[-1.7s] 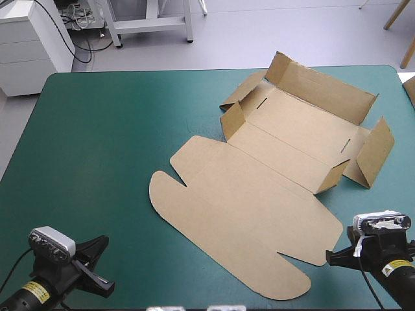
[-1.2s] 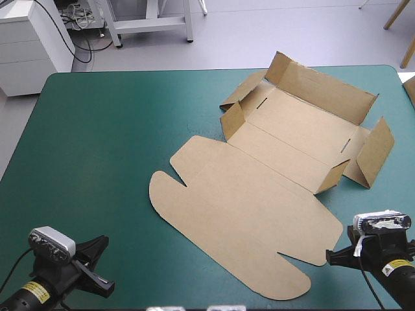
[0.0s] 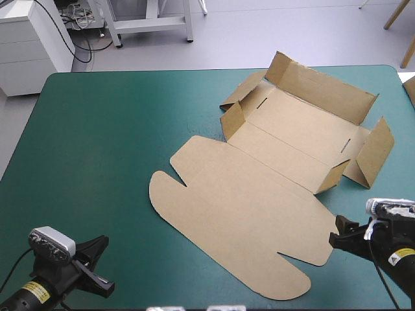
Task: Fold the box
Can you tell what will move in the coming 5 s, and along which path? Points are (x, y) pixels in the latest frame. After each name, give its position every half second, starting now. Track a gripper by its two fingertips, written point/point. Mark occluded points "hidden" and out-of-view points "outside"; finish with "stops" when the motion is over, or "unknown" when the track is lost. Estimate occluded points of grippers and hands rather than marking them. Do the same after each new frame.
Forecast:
brown cardboard box: (274, 173) (274, 173) (274, 173) (274, 173) (274, 173) (274, 174) (274, 173) (267, 171) (242, 183) (220, 211) (222, 217)
right gripper: (337, 220)/(341, 216) (334, 202)/(346, 205) (330, 184)/(350, 194) (326, 172)/(351, 186) (323, 175)/(343, 186) (326, 177)/(336, 182) (331, 170)/(335, 172) (318, 150)/(323, 150) (275, 146)/(278, 144) (238, 156)/(240, 153) (229, 155)/(230, 151)

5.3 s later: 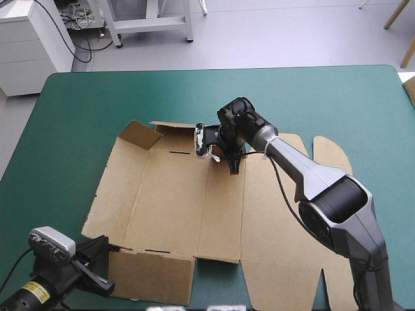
left gripper: (103, 236)/(108, 239) (103, 236)/(108, 239) (103, 236)/(108, 239) (103, 236)/(108, 239) (103, 236)/(108, 239) (100, 234)/(111, 241) (96, 231)/(119, 243) (97, 221)/(119, 231) (113, 198)/(127, 208) (121, 169)/(117, 190) (89, 157)/(98, 174)
right gripper: (228, 152)/(228, 148) (226, 156)/(228, 138) (229, 125)/(238, 105) (303, 160)/(323, 136) (328, 222)/(355, 209) (324, 249)/(328, 246) stops

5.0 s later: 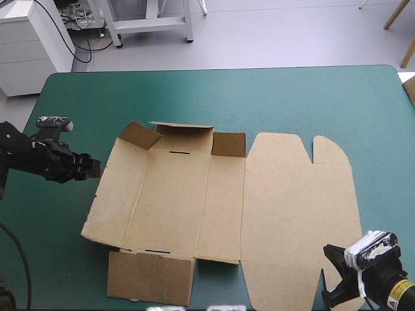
left gripper: (89, 157)/(98, 174) (91, 181)/(97, 191) (97, 198)/(105, 203) (100, 200)/(108, 205) (103, 202)/(110, 205) (107, 204)/(111, 205) (104, 187)/(115, 190) (94, 181)/(104, 184) (94, 184)/(104, 188) (105, 201)/(116, 205) (120, 209)/(136, 212)

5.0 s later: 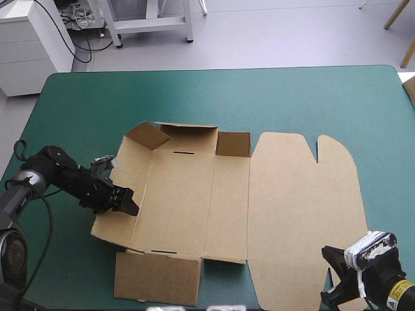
brown cardboard box: (234, 216) (234, 216) (212, 211) (220, 214) (228, 217) (227, 219) (225, 221) stops
left gripper: (121, 209)/(137, 213) (126, 211)/(129, 213) (108, 178)/(112, 180) (139, 163)/(141, 166) (169, 148)/(170, 151) (177, 146)/(178, 150) (181, 148)/(181, 152) (185, 149)/(185, 154) stops
right gripper: (322, 250)/(326, 247) (322, 251)/(326, 247) (322, 251)/(326, 247) (322, 251)/(326, 247) (322, 251)/(326, 247) (319, 253)/(328, 247) (316, 256)/(332, 245) (312, 256)/(335, 241) (311, 207)/(327, 197) (309, 159)/(318, 152) (301, 110)/(306, 106)

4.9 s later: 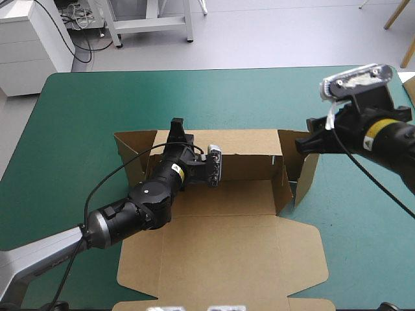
brown cardboard box: (222, 223) (222, 223) (222, 223) (222, 223) (220, 225) (219, 225) (217, 226) (218, 226) (218, 225) (217, 226) (215, 227)
right gripper: (308, 124)/(313, 121) (289, 85)/(293, 80) (285, 93)/(288, 89) (280, 113)/(284, 110) (285, 132)/(288, 128) (292, 150)/(295, 146) (286, 165)/(289, 161) (285, 180)/(289, 176) (276, 182)/(279, 178) (265, 182)/(269, 178) (262, 182)/(274, 179)

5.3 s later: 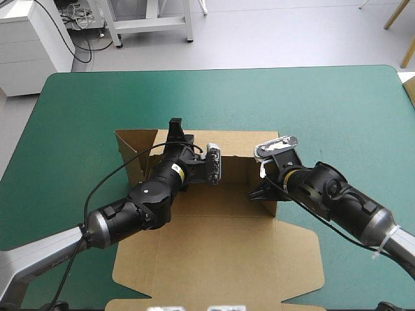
brown cardboard box: (213, 227) (211, 227) (211, 227) (212, 226) (213, 224) (224, 216) (238, 213) (247, 212) (249, 204) (250, 207) (250, 208)
left gripper: (185, 149)/(185, 154) (185, 143)/(184, 170) (190, 141)/(187, 184) (200, 149)/(195, 192) (207, 164)/(201, 208) (174, 132)/(189, 171) (128, 113)/(159, 140) (94, 132)/(124, 145) (87, 201)/(94, 204) (78, 231)/(83, 233) (78, 231)/(82, 234)
right gripper: (261, 181)/(278, 179) (266, 182)/(275, 181) (266, 181)/(272, 179) (264, 179)/(270, 177) (264, 175)/(270, 173) (272, 163)/(278, 162) (286, 153)/(292, 152) (295, 145)/(301, 144) (288, 133)/(293, 132) (287, 134)/(295, 133) (283, 127)/(300, 124)

